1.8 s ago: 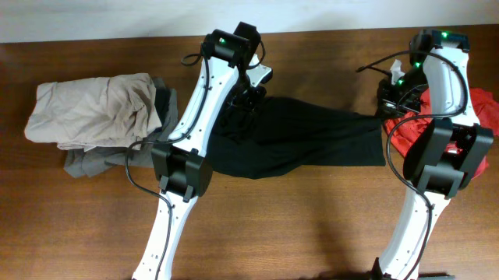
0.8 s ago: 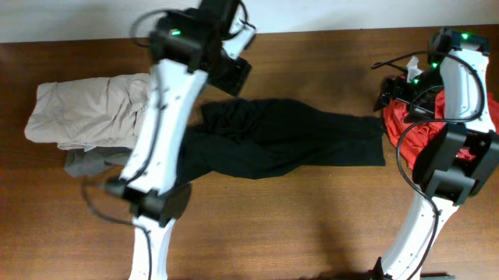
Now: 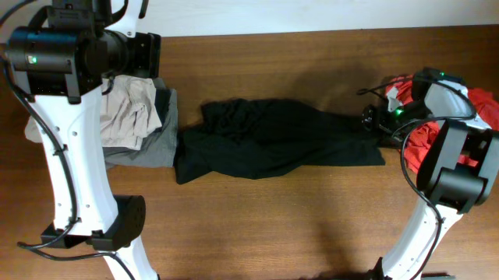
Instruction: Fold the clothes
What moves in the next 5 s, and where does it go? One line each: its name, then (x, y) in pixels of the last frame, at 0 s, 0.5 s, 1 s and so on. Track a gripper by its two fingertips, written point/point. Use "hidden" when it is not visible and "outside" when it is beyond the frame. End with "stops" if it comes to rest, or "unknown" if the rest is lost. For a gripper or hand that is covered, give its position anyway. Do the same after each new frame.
black garment: (274, 139) (273, 140) (321, 127) (289, 140) (280, 142) (280, 141) (281, 141) stops
robot's left gripper: (125, 48)/(160, 54) (126, 48)/(160, 54) (126, 48)/(160, 54) (122, 47)/(157, 54) (120, 46)/(156, 53) (141, 54)/(155, 57) (201, 91)/(202, 91) (250, 113)/(255, 115) (263, 134)/(269, 134) (272, 144)/(278, 143) (272, 147)/(278, 146)
robot's right gripper: (352, 132)/(374, 145) (360, 144)/(361, 145) (397, 100)/(398, 101) (284, 116)/(285, 116) (236, 153)/(257, 144) (287, 114)/(292, 114) (261, 143)/(261, 143) (275, 113)/(298, 114) (323, 114)/(349, 120) (304, 127)/(324, 132) (307, 136)/(308, 136)

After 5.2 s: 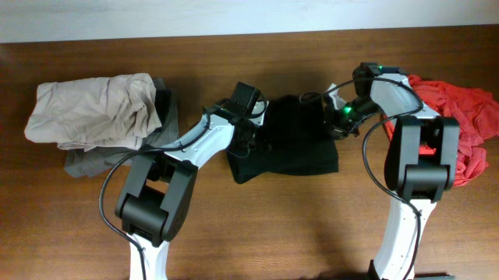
black garment: (285, 140) (299, 139) (280, 146) (268, 147) (257, 146) (256, 153) (257, 157) stops
robot's left gripper: (272, 146)/(280, 145) (277, 118)/(285, 116) (212, 66)/(220, 64) (194, 67)/(203, 64) (194, 67)/(203, 65) (194, 67)/(203, 65) (193, 67)/(203, 65) (193, 69)/(203, 68) (191, 70)/(201, 69) (202, 76)/(213, 75) (237, 94)/(245, 97)
robot's right gripper: (316, 139)/(316, 139) (338, 124)/(338, 124) (290, 131)/(292, 130) (261, 155)/(263, 154) (251, 162)/(260, 153) (253, 171)/(263, 158) (240, 168)/(253, 153) (285, 131)/(285, 131) (254, 183)/(254, 183) (250, 195)/(250, 194) (286, 151)/(286, 151)

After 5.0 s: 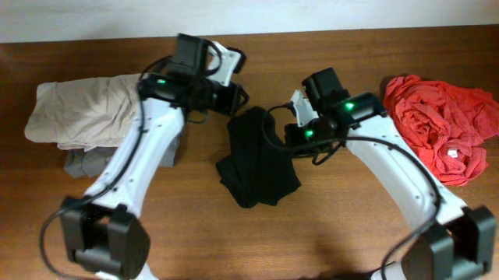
black garment: (257, 160) (259, 162) (263, 165) (263, 165) (263, 165) (264, 164) (269, 162) (274, 152) (238, 117) (146, 81) (95, 100)
robot's left gripper: (240, 96)/(247, 98) (238, 136)/(239, 136) (204, 132)/(211, 133) (207, 109)/(222, 110) (191, 142)/(217, 137) (229, 188)/(252, 168) (245, 181)/(266, 159) (267, 165)/(268, 164) (241, 109)/(242, 108) (123, 68)/(124, 67) (93, 91)/(95, 90)
robot's right gripper: (285, 152)/(285, 152) (271, 173)/(271, 173) (276, 181)/(278, 181) (289, 136)/(311, 133) (308, 126)/(334, 124) (310, 130)/(334, 127) stops

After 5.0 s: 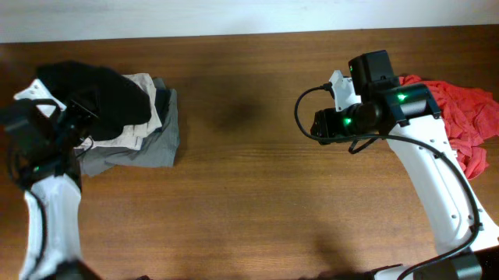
black garment: (95, 100) (100, 109) (98, 110) (95, 113) (95, 118) stops
robot's left gripper: (93, 91)/(95, 90) (96, 124)/(98, 121) (96, 142)/(109, 110) (46, 87)/(50, 85) (92, 117)/(95, 115) (65, 88)/(94, 84) (103, 102)/(156, 126) (104, 112)/(156, 135) stops
robot's right gripper: (312, 133)/(333, 130) (313, 134)/(333, 132) (313, 134)/(333, 132) (313, 133)/(333, 131) (313, 138)/(333, 136) (321, 113)/(344, 109) (361, 110)/(416, 96) (369, 150)/(424, 135) (385, 164)/(443, 150) (414, 169)/(474, 176) (364, 191)/(405, 195)

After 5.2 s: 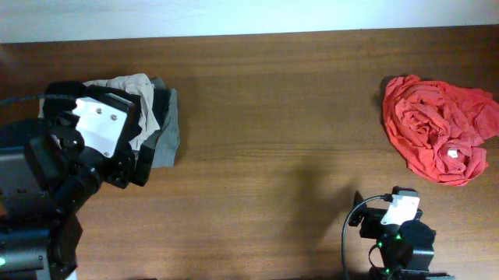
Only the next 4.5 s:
robot's left gripper: (104, 114)/(156, 136) (104, 114)/(156, 136) (104, 114)/(156, 136) (99, 117)/(153, 138) (126, 164)/(172, 179) (138, 179)/(180, 192) stops

